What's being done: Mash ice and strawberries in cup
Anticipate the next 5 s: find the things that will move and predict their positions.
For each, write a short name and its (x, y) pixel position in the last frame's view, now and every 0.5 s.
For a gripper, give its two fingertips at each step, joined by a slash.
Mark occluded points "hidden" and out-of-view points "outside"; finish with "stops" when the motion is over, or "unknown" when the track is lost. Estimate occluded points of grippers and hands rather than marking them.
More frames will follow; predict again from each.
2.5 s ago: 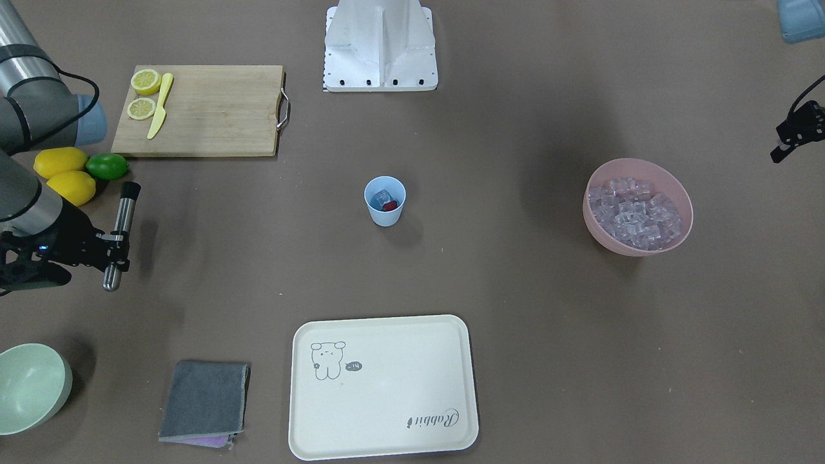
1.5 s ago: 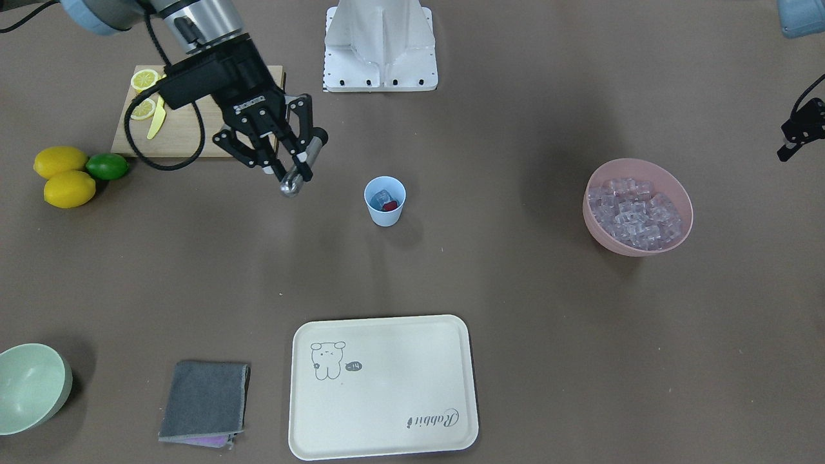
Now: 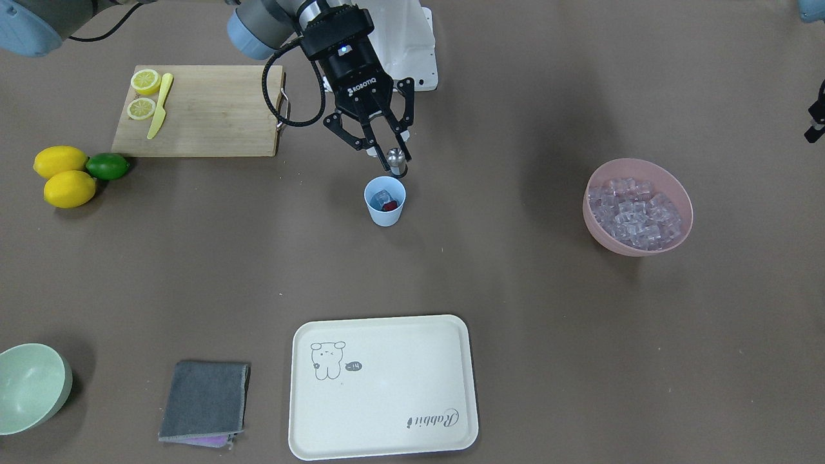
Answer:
steel muddler with black tip: (396, 162) (393, 177) (393, 185) (392, 194) (393, 194) (394, 191) (392, 187) (383, 182) (374, 178) (342, 180) (240, 204)
robot's right gripper: (409, 167)/(392, 175) (408, 182)/(391, 190) (403, 198)/(386, 205) (404, 201)/(389, 207) (411, 193)/(396, 200) (414, 178)/(398, 186) (406, 200)/(391, 208) (406, 208)/(391, 215) (411, 191)/(395, 200) (354, 188)/(335, 197) (238, 229)/(220, 235)

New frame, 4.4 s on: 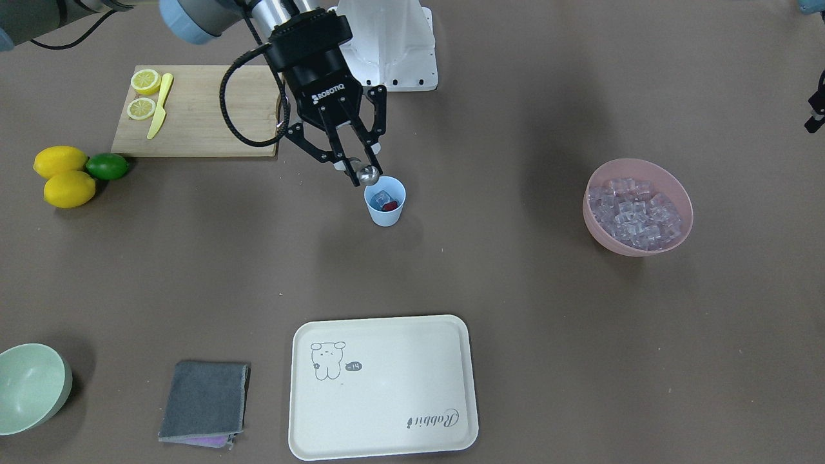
steel muddler with black tip: (367, 174) (266, 198) (170, 222) (127, 240) stops
robot's left gripper: outside/(811, 130) outside/(812, 131) outside/(813, 132) outside/(820, 136) outside outside outside outside outside outside outside
robot's right gripper: (376, 181)/(358, 190) (266, 221)/(248, 228) (176, 251)/(160, 255) (132, 271)/(117, 272) (117, 275)/(103, 277) (124, 274)/(100, 276) (103, 274)/(53, 279) outside outside outside outside

